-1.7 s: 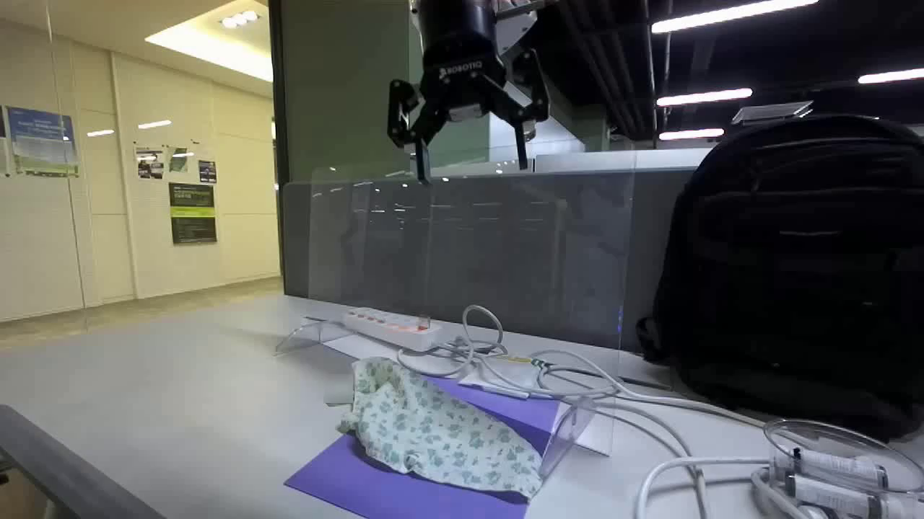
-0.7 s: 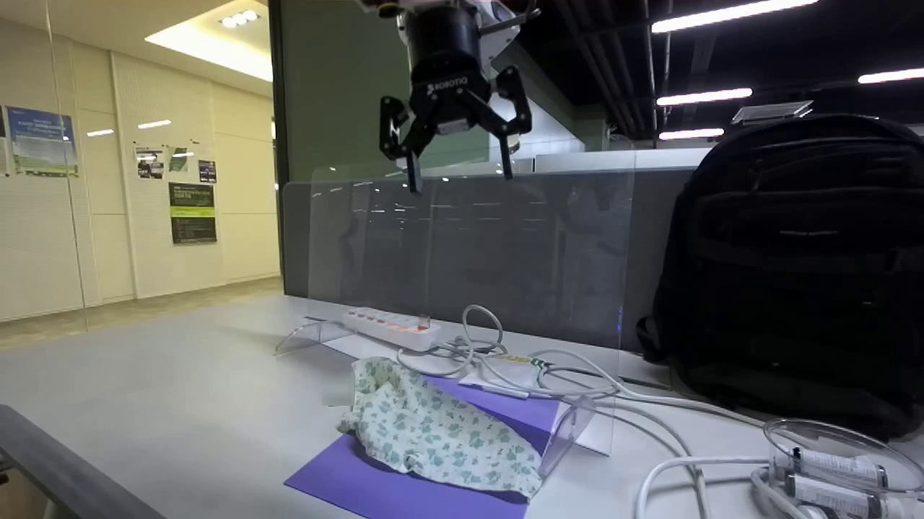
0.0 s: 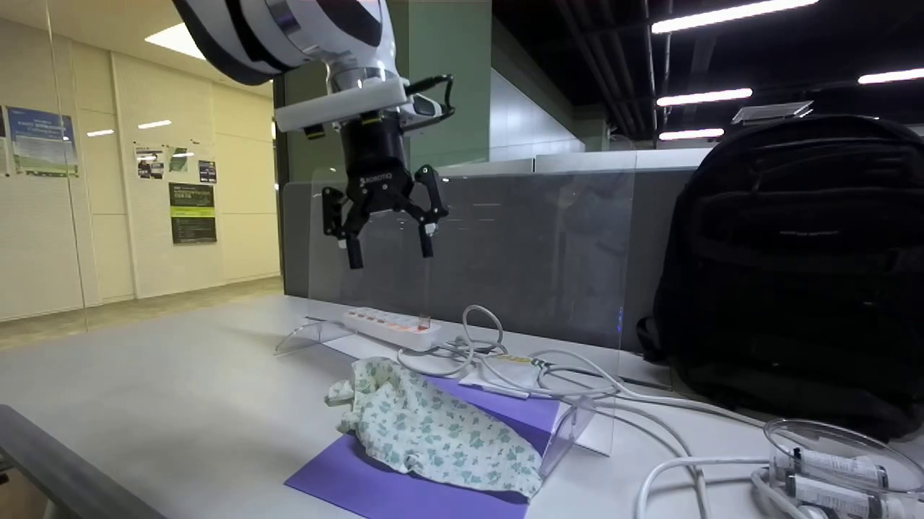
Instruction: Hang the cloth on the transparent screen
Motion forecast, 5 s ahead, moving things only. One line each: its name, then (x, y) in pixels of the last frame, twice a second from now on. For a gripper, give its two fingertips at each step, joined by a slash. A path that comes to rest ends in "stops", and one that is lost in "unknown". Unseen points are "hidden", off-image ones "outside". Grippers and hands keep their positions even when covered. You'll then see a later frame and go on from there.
white cloth with green pattern: (430, 431) (430, 431) (430, 431) (430, 431) (430, 431) (430, 431) (428, 428) (425, 423) (415, 409) (389, 366) (377, 316)
gripper: (426, 257)/(361, 268) (430, 265)/(366, 276) (433, 295)/(375, 303) (425, 331)/(367, 338) (432, 360)/(374, 367) (431, 383)/(374, 390) (415, 395)/(389, 398) (397, 397)/(396, 397) (383, 356)/(382, 356) (379, 293)/(379, 293) (371, 230)/(371, 230)

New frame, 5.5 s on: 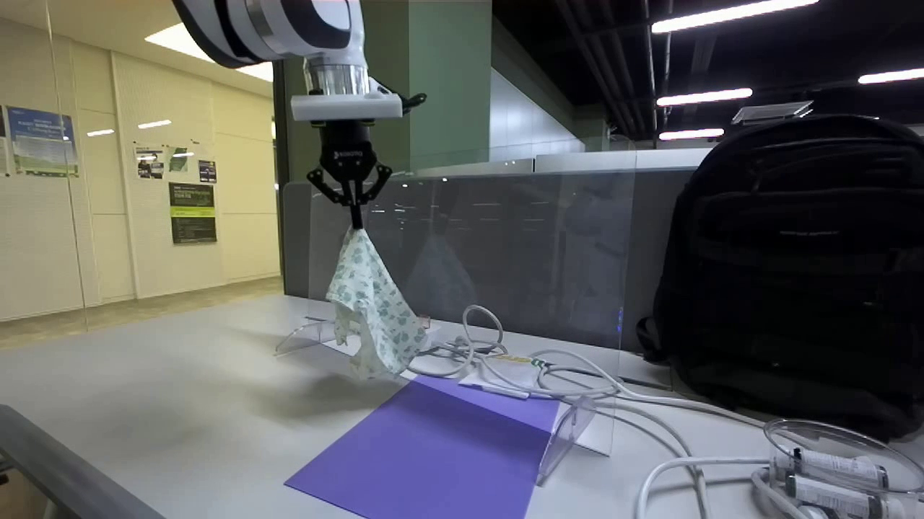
white cloth with green pattern: (371, 308) (364, 247) (357, 186) (375, 145) (405, 134) (423, 132) (409, 151) (394, 162) (376, 153) (358, 145) (354, 145)
gripper: (359, 228)/(359, 228) (347, 185)/(346, 185) (367, 119)/(367, 119) (401, 80)/(400, 80) (436, 80)/(436, 80) (444, 64)/(444, 64) (421, 89)/(421, 89) (381, 102)/(381, 102) (368, 106)/(368, 106) (340, 83)/(339, 83) (353, 70)/(353, 70)

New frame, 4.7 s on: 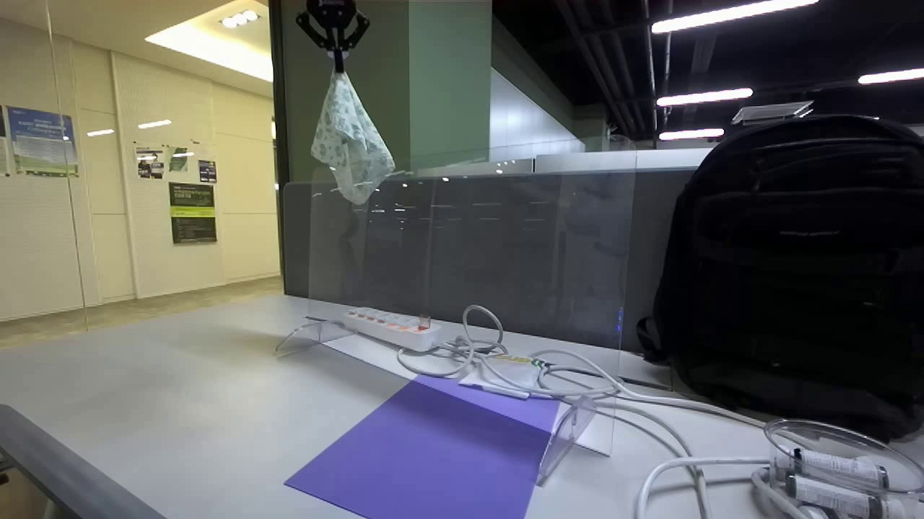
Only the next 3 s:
white cloth with green pattern: (349, 141) (357, 148) (365, 156) (363, 166) (361, 176) (360, 187) (365, 204)
gripper: (342, 72)/(341, 72) (360, 75)/(359, 75) (350, 85)/(349, 85) (339, 115)/(339, 115) (329, 144)/(328, 144) (320, 159)/(320, 159) (336, 159)/(308, 154)

